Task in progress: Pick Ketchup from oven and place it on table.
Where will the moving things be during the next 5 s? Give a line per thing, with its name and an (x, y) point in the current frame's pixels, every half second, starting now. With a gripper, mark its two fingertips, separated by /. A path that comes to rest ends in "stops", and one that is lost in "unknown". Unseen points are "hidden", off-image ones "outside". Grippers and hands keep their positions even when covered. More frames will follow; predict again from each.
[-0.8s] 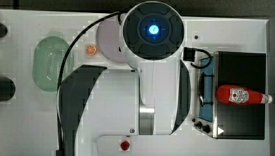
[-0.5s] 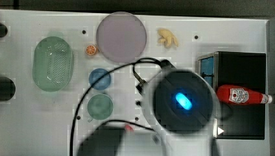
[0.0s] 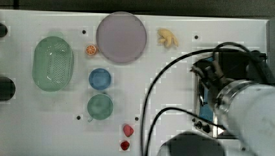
red ketchup bottle: hidden (243, 95) (243, 95) (243, 95) (241, 94) hidden (126, 65) hidden (156, 79) hidden (156, 79)
gripper: (213, 102)/(197, 72) (246, 108)/(240, 82) (250, 114)/(250, 90) (237, 106)/(236, 87) (233, 104)/(232, 88) (207, 66)/(200, 49) (123, 81)/(111, 72) (147, 87)/(139, 76) (155, 91)/(147, 80) (153, 94)/(143, 78) (158, 71)/(143, 48)

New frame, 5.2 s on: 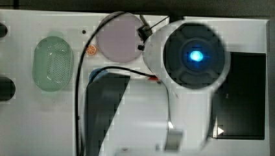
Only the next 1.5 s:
gripper: (166, 69)/(149, 41) (168, 89)/(152, 63) (164, 86)/(147, 59) (164, 91)/(147, 65)

